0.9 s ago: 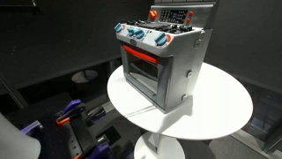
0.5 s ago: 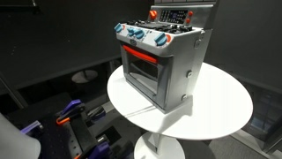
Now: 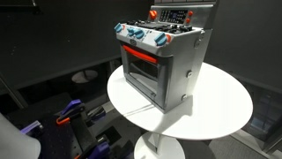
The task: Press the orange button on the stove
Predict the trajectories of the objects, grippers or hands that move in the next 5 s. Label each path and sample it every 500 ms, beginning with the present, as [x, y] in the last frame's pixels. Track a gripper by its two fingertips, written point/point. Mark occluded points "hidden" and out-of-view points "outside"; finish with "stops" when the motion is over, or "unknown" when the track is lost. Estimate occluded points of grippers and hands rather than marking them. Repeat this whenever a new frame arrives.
black robot gripper: outside outside outside outside outside [187, 3]/[213, 4] [185, 13]/[208, 14] [187, 14]/[209, 16] [188, 15]/[210, 17] [189, 16]/[211, 18] [186, 13]/[208, 16]

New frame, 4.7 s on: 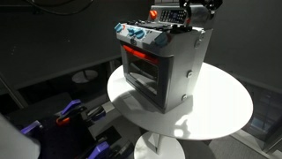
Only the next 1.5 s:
black robot gripper: [189, 16]/[211, 19] [182, 10]/[204, 13] [175, 4]/[198, 8] outside

